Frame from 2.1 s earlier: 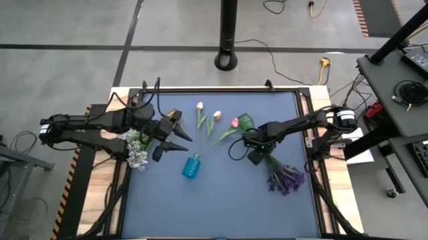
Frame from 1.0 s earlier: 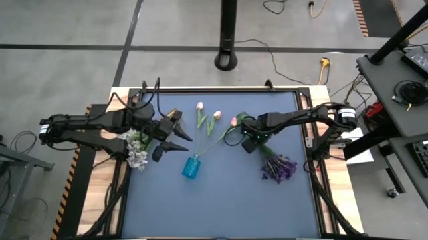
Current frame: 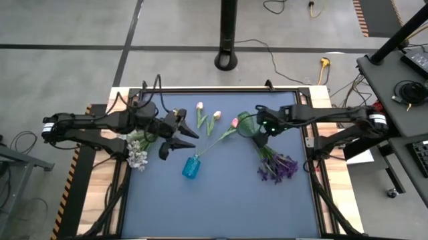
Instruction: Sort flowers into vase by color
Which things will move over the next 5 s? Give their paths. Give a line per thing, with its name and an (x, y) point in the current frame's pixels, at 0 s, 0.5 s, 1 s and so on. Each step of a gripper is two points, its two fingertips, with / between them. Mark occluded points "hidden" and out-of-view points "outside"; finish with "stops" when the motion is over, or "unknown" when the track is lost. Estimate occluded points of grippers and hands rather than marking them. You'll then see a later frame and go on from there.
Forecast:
robot's left gripper: (199, 139)/(196, 146) (221, 143)/(219, 150) (235, 135)/(231, 142) (251, 128)/(241, 137) (256, 129)/(246, 137) (257, 127)/(248, 135) (255, 127)/(246, 135) (254, 129)/(248, 133) stops
robot's right gripper: (256, 137)/(264, 130) (262, 139)/(266, 130) (268, 135)/(272, 126) (270, 135)/(274, 125) (272, 135)/(275, 125) (273, 135)/(276, 125) (272, 135)/(276, 124) (272, 135)/(276, 124) (273, 134)/(276, 124) (278, 131)/(281, 121) (279, 132)/(284, 124)

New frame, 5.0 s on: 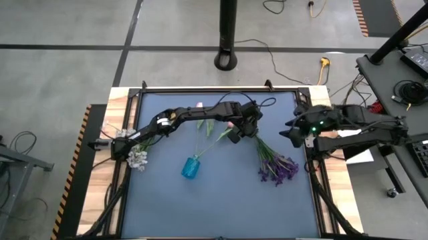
purple flower bouquet: (274, 162) (274, 162) (274, 162) (275, 163) (275, 164) (278, 164) stops
robot's left gripper: (254, 130)/(250, 134) (254, 130)/(250, 134) (254, 129)/(250, 134) (253, 132)/(249, 136) (254, 133)/(250, 138) (255, 134)/(251, 138) (255, 138)/(251, 142) (256, 139)/(253, 144) (256, 138)/(252, 142) (255, 134)/(251, 139) (254, 134)/(251, 139)
robot's right gripper: (279, 132)/(284, 124) (267, 145)/(274, 138) (261, 152)/(269, 144) (260, 152)/(266, 146) (262, 152)/(265, 149) (264, 151)/(265, 149) (265, 149)/(266, 148) (264, 147)/(265, 146) (262, 149)/(266, 143) (262, 146)/(268, 138) (262, 151)/(270, 141)

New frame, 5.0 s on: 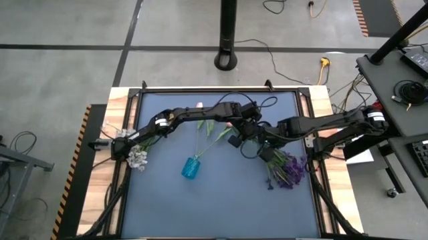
purple flower bouquet: (281, 163) (281, 163) (282, 164) (284, 165) (285, 167) (288, 168) (292, 169) (290, 168) stops
robot's left gripper: (254, 134)/(251, 139) (254, 134)/(250, 139) (254, 134)/(251, 139) (254, 135)/(251, 140) (255, 138)/(251, 143) (257, 141)/(253, 146) (256, 144)/(252, 149) (256, 143)/(253, 147) (257, 139)/(253, 144) (257, 138)/(254, 143) (253, 136)/(249, 140)
robot's right gripper: (262, 151)/(270, 141) (262, 153)/(270, 142) (260, 152)/(268, 141) (259, 154)/(267, 144) (263, 155)/(267, 150) (267, 155)/(270, 151) (269, 157)/(270, 154) (264, 155)/(267, 149) (262, 154)/(268, 144) (263, 152)/(270, 142) (258, 145)/(264, 134)

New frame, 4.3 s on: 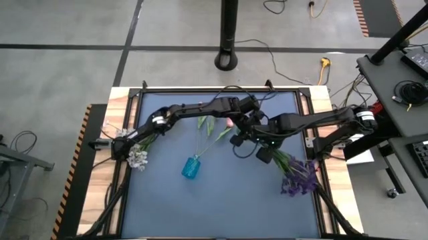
purple flower bouquet: (291, 168) (289, 167) (287, 167) (285, 164) (278, 152) (261, 135) (254, 100) (263, 96) (275, 115) (280, 119) (275, 110)
green glass vase: (246, 133) (246, 133) (245, 133) (244, 132) (240, 121) (236, 104) (234, 88) (238, 90) (245, 101) (248, 104) (249, 105)
robot's left gripper: (257, 139)/(254, 144) (258, 136)/(254, 141) (252, 134)/(249, 139) (252, 133)/(248, 137) (250, 122)/(245, 126) (241, 106)/(234, 110) (241, 72)/(235, 78) (246, 88)/(240, 93) (253, 97)/(247, 103) (256, 99)/(250, 105) (256, 99)/(250, 106)
robot's right gripper: (263, 153)/(269, 142) (262, 149)/(268, 138) (259, 135)/(265, 124) (271, 123)/(276, 112) (285, 112)/(287, 100) (295, 99)/(298, 86) (268, 110)/(273, 95) (253, 108)/(260, 94) (250, 109)/(257, 94) (247, 106)/(254, 93) (248, 101)/(252, 93)

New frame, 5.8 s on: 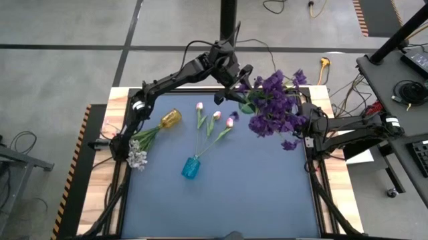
purple flower bouquet: (273, 105) (272, 104) (265, 93) (265, 86) (265, 87) (264, 88) (265, 90) (262, 92) (258, 93) (254, 93) (248, 91)
green glass vase: (249, 105) (250, 104) (254, 105) (256, 110) (259, 112) (258, 113) (258, 114) (257, 116) (256, 117) (251, 116) (246, 114)
robot's left gripper: (254, 95)/(247, 102) (247, 85)/(238, 95) (228, 79)/(221, 89) (213, 77)/(208, 90) (207, 88)/(208, 99) (208, 109)/(208, 121) (206, 124)/(205, 137) (194, 134)/(197, 146) (194, 130)/(198, 142) stops
robot's right gripper: (249, 100)/(253, 93) (250, 99)/(254, 92) (249, 99)/(253, 93) (256, 101)/(260, 97) (259, 103)/(264, 100) (256, 104)/(260, 100) (256, 105)/(261, 101) (256, 105)/(260, 101) (254, 109)/(259, 105) (249, 108)/(253, 105) (243, 106)/(247, 102)

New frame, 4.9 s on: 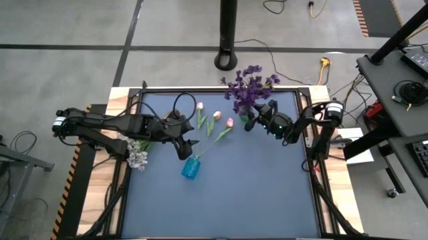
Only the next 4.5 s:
purple flower bouquet: (249, 91) (247, 92) (251, 96) (254, 99) stops
robot's left gripper: (194, 129)/(198, 141) (194, 129)/(198, 141) (194, 129)/(198, 141) (194, 129)/(198, 141) (194, 131)/(199, 142) (188, 138)/(195, 148) (184, 159)/(194, 167) (185, 162)/(195, 171) stops
robot's right gripper: (244, 105)/(248, 101) (242, 107)/(246, 103) (242, 108)/(247, 103) (243, 109)/(248, 104) (244, 110)/(251, 104) (246, 116)/(253, 109) (247, 122)/(253, 114) stops

